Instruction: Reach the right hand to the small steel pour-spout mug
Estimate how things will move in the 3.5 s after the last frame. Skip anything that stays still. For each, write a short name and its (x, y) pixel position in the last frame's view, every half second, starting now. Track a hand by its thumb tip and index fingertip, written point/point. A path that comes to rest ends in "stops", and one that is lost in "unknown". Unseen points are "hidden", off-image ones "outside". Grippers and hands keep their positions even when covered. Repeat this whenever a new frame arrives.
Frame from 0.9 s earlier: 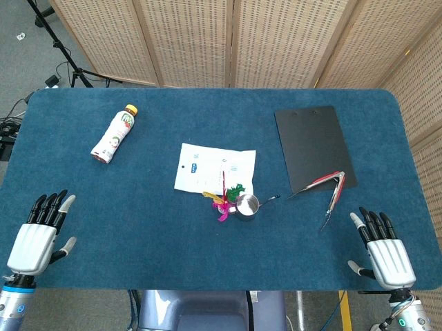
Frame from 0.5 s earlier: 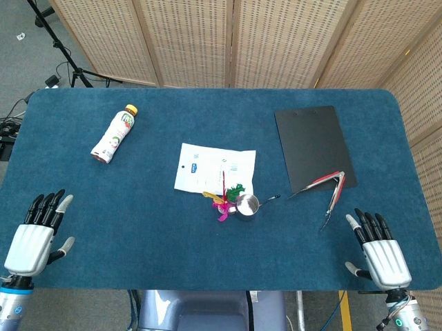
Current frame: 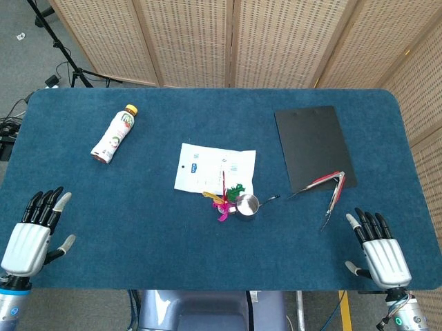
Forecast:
left robot hand: (73, 237)/(70, 194) (72, 232)/(67, 189) (69, 230)/(62, 187) (65, 230)/(57, 186) stops
right robot hand: (347, 263)/(347, 215) (342, 260)/(342, 214) (314, 251)/(307, 211) (274, 239)/(259, 205) (250, 236)/(233, 203) (237, 239)/(220, 207) (236, 237)/(218, 206) (239, 234)/(222, 203)

